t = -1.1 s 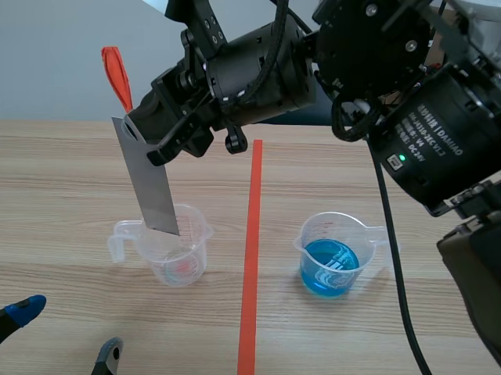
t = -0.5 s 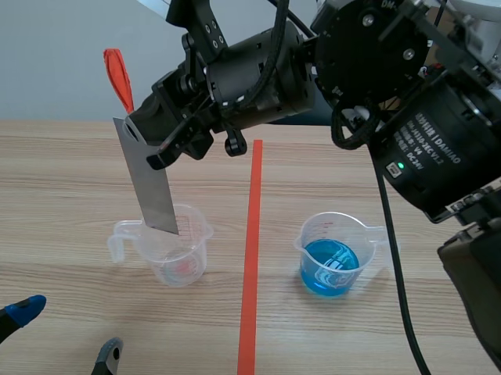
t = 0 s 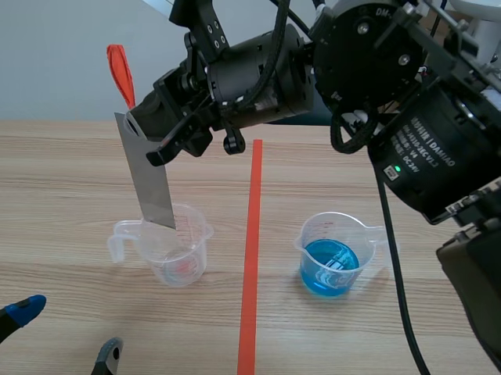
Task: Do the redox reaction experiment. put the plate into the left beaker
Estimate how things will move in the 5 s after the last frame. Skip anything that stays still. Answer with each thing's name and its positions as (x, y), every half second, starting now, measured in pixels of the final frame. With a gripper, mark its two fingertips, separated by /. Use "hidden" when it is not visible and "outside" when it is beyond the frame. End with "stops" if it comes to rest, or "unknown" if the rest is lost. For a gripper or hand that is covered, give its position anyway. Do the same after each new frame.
metal plate with red loop: (149, 171) (161, 187) (166, 194) (169, 208) (169, 212) (163, 223) (177, 217) (183, 215) stops
robot's right gripper: (137, 120)/(139, 120) (152, 138)/(153, 138) (158, 154)/(159, 154) (158, 164)/(159, 163) (168, 173)/(169, 172) (153, 188)/(154, 187) (128, 200)/(177, 158) stops

